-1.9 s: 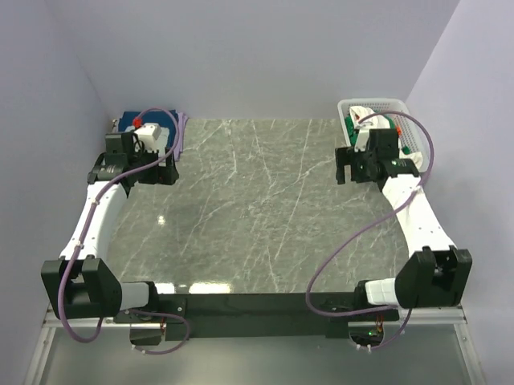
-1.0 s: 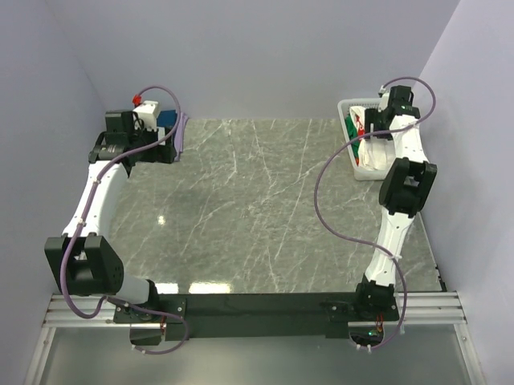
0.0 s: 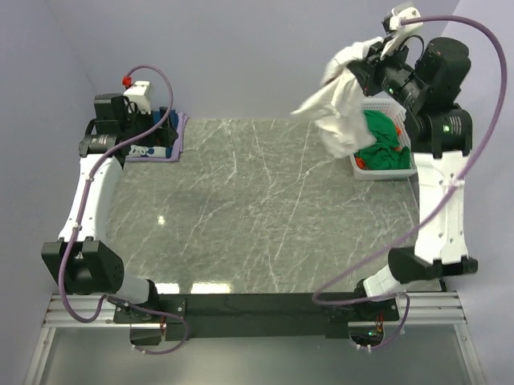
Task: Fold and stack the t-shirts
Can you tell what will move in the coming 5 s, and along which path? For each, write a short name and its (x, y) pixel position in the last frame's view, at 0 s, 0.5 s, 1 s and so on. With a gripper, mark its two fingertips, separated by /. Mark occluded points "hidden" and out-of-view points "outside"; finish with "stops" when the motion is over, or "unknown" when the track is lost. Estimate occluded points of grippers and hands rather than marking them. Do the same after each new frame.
white t-shirt with red print: (340, 99) (260, 158) (265, 215) (266, 215) (269, 214) (244, 176) (251, 189) (261, 235) (260, 232) (259, 229) (251, 220)
robot's left gripper: (150, 132)/(177, 134) (151, 133)/(178, 140) (185, 199)/(202, 211) (184, 211)/(191, 217) (181, 190)/(181, 190) (140, 106)/(140, 106) (179, 180)/(179, 180) (211, 208)/(216, 219) (225, 163)/(233, 169) (226, 169)/(226, 169) (191, 175)/(191, 175)
robot's right gripper: (352, 60)/(353, 60) (297, 131)/(297, 130) (315, 217)/(326, 205) (316, 223)/(330, 211) (329, 228)/(329, 227) (316, 128)/(316, 128) (333, 191)/(333, 191) (336, 210)/(346, 193) (334, 223)/(348, 213) (338, 210)/(338, 210) (325, 213)/(325, 213)

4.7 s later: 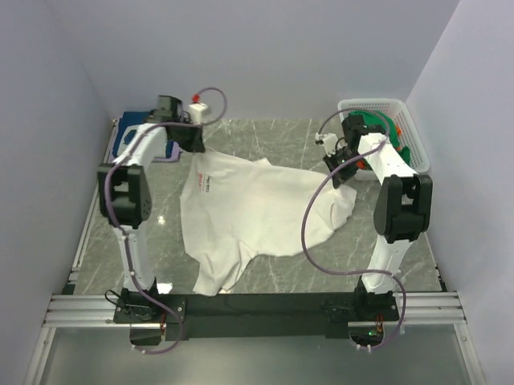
white t-shirt with red print: (253, 213) (249, 226) (245, 236) (245, 236) (242, 233) (217, 209) (221, 216) stops
robot's left gripper: (206, 150)/(206, 150) (180, 230)/(180, 230) (202, 169)/(211, 179) (234, 178)/(245, 184) (234, 180)/(234, 180) (186, 152)/(186, 152) (195, 226)/(195, 226) (184, 239)/(184, 239) (183, 238)/(183, 238) (183, 237)/(183, 237) (185, 231)/(185, 231)
robot's right gripper: (334, 187)/(334, 187) (327, 247)/(331, 236) (341, 214)/(353, 204) (338, 219)/(352, 213) (341, 224)/(347, 222) (337, 214)/(338, 214) (315, 194)/(323, 188) (301, 192)/(314, 185) (293, 163)/(306, 158) (283, 167)/(294, 168) (293, 187)/(296, 186)

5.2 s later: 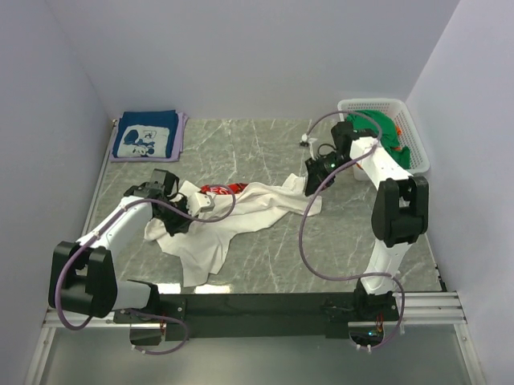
white t-shirt with red print: (221, 220) (221, 220) (219, 220) (219, 220) (219, 221) (217, 221) (217, 221) (217, 221) (215, 221) stops
robot's left gripper: (187, 232)/(187, 232) (189, 234)/(189, 234) (190, 231)/(190, 232) (187, 229)/(189, 231) (178, 207)/(184, 219) (194, 155)/(194, 179) (215, 181)/(207, 199) (214, 197)/(210, 203) (195, 182)/(195, 182) (187, 187)/(187, 187) (185, 184)/(186, 186)
robot's right gripper: (305, 195)/(305, 195) (306, 210)/(311, 203) (293, 222)/(299, 210) (297, 210)/(297, 210) (302, 200)/(302, 200) (303, 208)/(303, 208) (304, 210)/(304, 210) stops

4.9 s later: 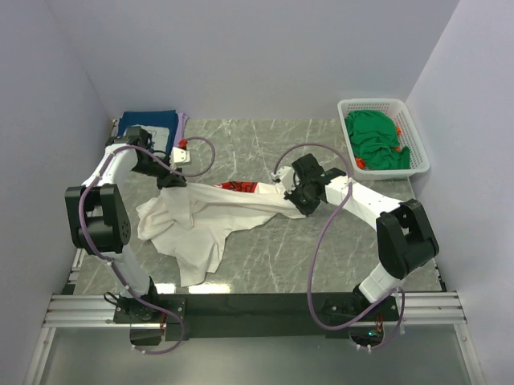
white t-shirt with red print: (210, 221) (211, 220) (213, 220) (214, 221) (214, 221) (215, 216) (220, 203) (225, 189) (233, 154) (238, 140) (251, 216)
robot's left gripper: (186, 184)/(186, 186) (182, 185)/(182, 185) (152, 170)/(152, 170) (153, 201)/(157, 204) (170, 190)/(172, 201) (186, 195)/(186, 209) (184, 214)/(184, 216) (156, 140)/(156, 140) (127, 82)/(127, 82) (16, 76)/(16, 76) (53, 86)/(53, 86)
robot's right gripper: (302, 212)/(302, 212) (305, 214)/(305, 214) (315, 207)/(315, 207) (317, 205)/(317, 205) (316, 208)/(316, 208) (316, 209)/(316, 209) (316, 209)/(316, 209) (322, 172)/(322, 172) (347, 96)/(347, 96) (497, 92)/(497, 92) (449, 81)/(449, 81)

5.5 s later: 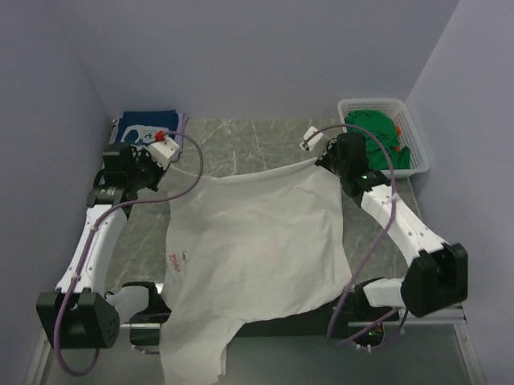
white t-shirt with red print: (245, 258) (247, 235) (253, 208) (254, 205) (253, 205) (250, 205) (247, 205) (248, 208) (249, 213) (250, 217) (250, 221)
robot's left gripper: (164, 168)/(164, 168) (184, 143)/(184, 143) (200, 116)/(211, 124) (178, 130)/(184, 132) (184, 181)/(185, 182) (163, 170)/(167, 170) (166, 187)/(170, 189) (168, 222)/(170, 223) (164, 245)/(165, 247) (170, 204)/(174, 207) (170, 226)/(172, 227)
robot's right gripper: (335, 152)/(335, 152) (322, 151)/(322, 151) (329, 143)/(337, 133) (329, 161)/(332, 158) (327, 204)/(328, 202) (330, 205)/(331, 204) (334, 206)/(337, 204) (336, 225)/(339, 223) (346, 246)/(348, 243) (334, 216)/(337, 213) (337, 223)/(339, 221)

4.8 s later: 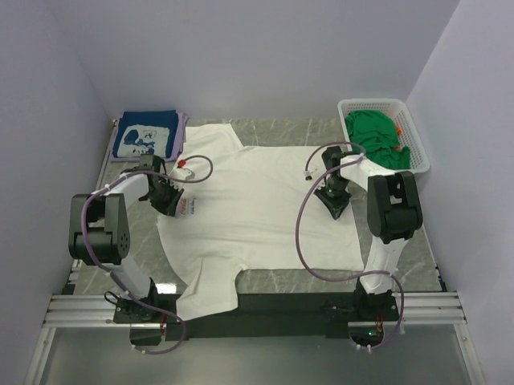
white t-shirt with red print: (250, 217) (251, 227) stops
robot's left gripper: (173, 214)/(175, 215) (167, 247)/(170, 249) (174, 154)/(187, 163) (180, 142)/(193, 147) (183, 139)/(196, 144) (191, 137)/(204, 141) (197, 132)/(205, 135) (201, 131)/(207, 133) (196, 130)/(207, 132) (200, 135)/(205, 136) (203, 136)/(203, 136)
robot's right gripper: (334, 219)/(337, 217) (339, 240)/(342, 237) (329, 163)/(340, 156) (328, 163)/(338, 160) (330, 164)/(334, 163) (331, 163)/(331, 163) stops

